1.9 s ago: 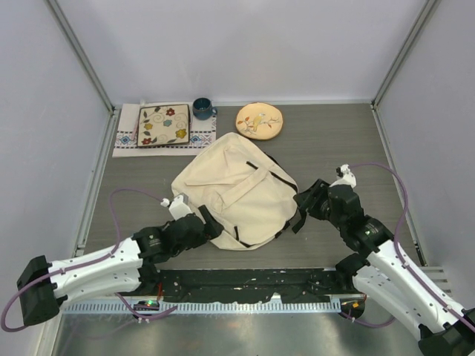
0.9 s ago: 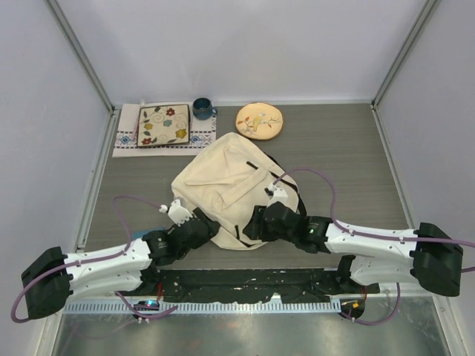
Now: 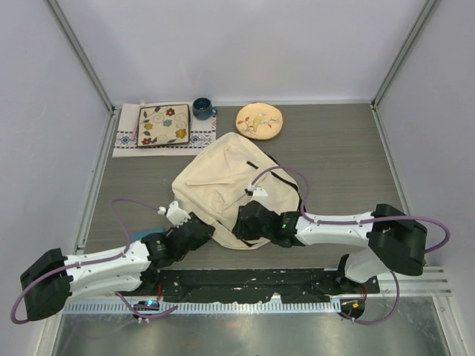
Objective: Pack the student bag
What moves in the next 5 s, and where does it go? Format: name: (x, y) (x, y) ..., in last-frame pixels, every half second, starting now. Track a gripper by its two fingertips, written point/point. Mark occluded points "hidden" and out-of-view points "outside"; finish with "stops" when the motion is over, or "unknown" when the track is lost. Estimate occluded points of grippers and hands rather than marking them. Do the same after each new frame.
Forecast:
robot's left gripper: (209, 229)/(213, 227) (211, 228)/(212, 227) (211, 227)/(211, 226) (210, 223)/(210, 223) (207, 221)/(207, 221) (203, 221)/(203, 220) (193, 219)/(208, 211) (216, 229)/(232, 219) (228, 240)/(239, 224) (233, 229)/(236, 224) (228, 226)/(228, 226)
robot's right gripper: (234, 232)/(240, 231) (237, 230)/(238, 229) (240, 231)/(240, 231) (247, 232)/(248, 232) (254, 229)/(254, 229) (258, 224)/(258, 224) (258, 224)/(258, 224) (257, 223)/(257, 223) (257, 223)/(257, 223) (256, 225)/(256, 225) (258, 227)/(258, 227)

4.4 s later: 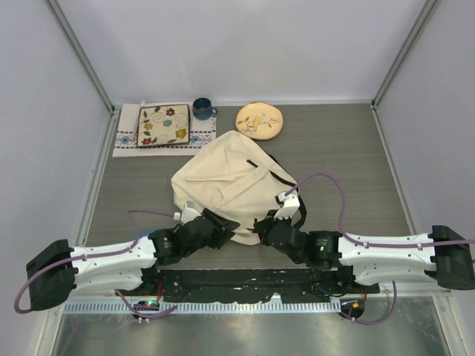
cream backpack with black straps: (234, 188) (231, 189) (228, 190) (226, 191) (226, 191) (226, 191) (226, 191) (226, 191) (226, 192) (224, 194) (223, 196)
robot's left gripper: (233, 231)/(237, 222) (230, 227)/(230, 227) (215, 227)/(215, 227) (200, 230)/(210, 219) (199, 212)/(225, 209) (218, 215)/(243, 226) (241, 218)/(263, 238) (245, 221)/(257, 232) (252, 234)/(252, 234) (237, 242)/(237, 242) (215, 233)/(239, 243)
robot's right gripper: (256, 224)/(256, 224) (256, 227)/(257, 227) (269, 221)/(269, 221) (275, 219)/(276, 219) (274, 220)/(274, 220) (274, 219)/(274, 219) (275, 219)/(275, 219) (275, 219)/(276, 219) (279, 218)/(279, 218) (281, 217)/(282, 217) (278, 216)/(278, 216)

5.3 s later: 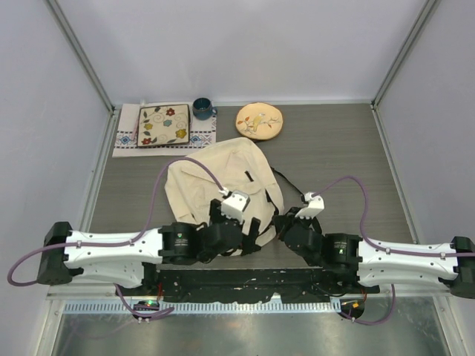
cream backpack with black straps: (223, 196) (223, 196) (223, 198) (223, 201) (223, 202) (223, 202) (223, 202) (225, 205) stops
robot's left gripper: (232, 219)/(258, 232) (248, 224)/(270, 242) (258, 234)/(258, 235) (249, 246)/(250, 246) (226, 243)/(247, 252) (248, 224)/(272, 237) (263, 238)/(269, 243) (262, 245)/(262, 245) (262, 250)/(262, 251) (251, 240)/(269, 250) (264, 232)/(277, 238)
robot's right gripper: (275, 217)/(275, 217) (279, 216)/(279, 216) (280, 216)/(280, 216) (283, 209)/(283, 209) (276, 209)/(276, 209) (277, 212)/(277, 212) (281, 214)/(281, 214) (280, 218)/(280, 218) (273, 213)/(274, 213) (272, 211)/(272, 211) (277, 213)/(277, 213)

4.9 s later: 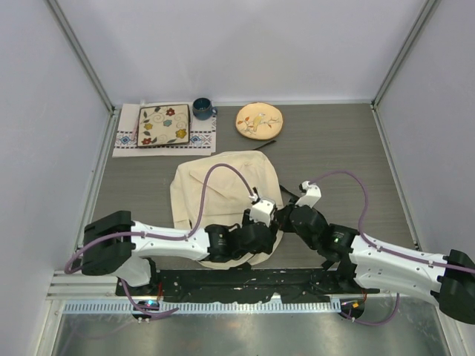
cream backpack with black straps: (226, 208) (226, 208) (224, 208) (222, 210) (221, 210) (220, 210) (222, 212) (229, 217) (230, 218) (230, 218) (224, 217)
robot's left gripper: (261, 230)/(276, 238) (271, 236)/(271, 236) (268, 236)/(268, 236) (260, 238)/(260, 238) (255, 238)/(255, 238) (248, 238)/(249, 238) (260, 254)/(260, 255) (273, 258)/(273, 258) (276, 257)/(276, 257) (275, 256)/(275, 256) (256, 255)/(256, 255)
robot's right gripper: (276, 213)/(277, 213) (278, 213)/(278, 213) (272, 215)/(272, 215) (268, 214)/(268, 214) (267, 211)/(268, 211) (264, 212)/(264, 212) (274, 229)/(275, 229) (277, 231)/(277, 231) (279, 225)/(280, 225) (282, 222)/(282, 222) (275, 228)/(276, 228)

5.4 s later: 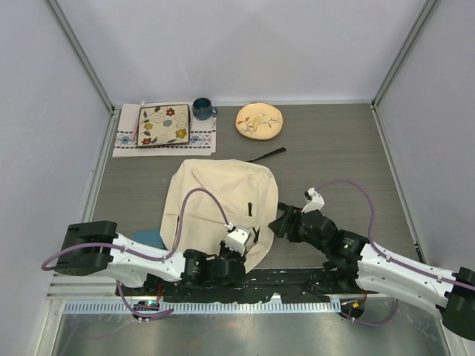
robot's left gripper: (244, 257)/(245, 257) (248, 259)/(261, 267) (223, 247)/(244, 256) (209, 241)/(233, 248) (210, 242)/(235, 249) (212, 241)/(237, 248) (222, 235)/(248, 244) (249, 234)/(265, 240) (252, 237)/(261, 239) (254, 238)/(260, 240) (256, 239)/(257, 239)
robot's right gripper: (270, 225)/(282, 227) (260, 223)/(265, 224) (257, 232)/(264, 234) (246, 238)/(252, 238) (264, 239)/(269, 239) (252, 230)/(260, 230) (256, 228)/(266, 229) (280, 217)/(289, 220) (278, 219)/(287, 222) (276, 219)/(285, 222) (270, 220)/(279, 223)

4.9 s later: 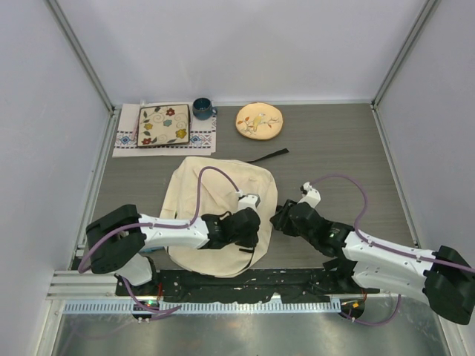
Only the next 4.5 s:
robot's right gripper: (271, 220)/(280, 222) (267, 221)/(277, 223) (270, 219)/(271, 219) (269, 219)/(269, 219) (268, 218)/(269, 219) (269, 218)/(269, 219) (269, 218)/(269, 218) (269, 218)/(269, 218) (270, 214)/(271, 214) (271, 214)/(271, 214)

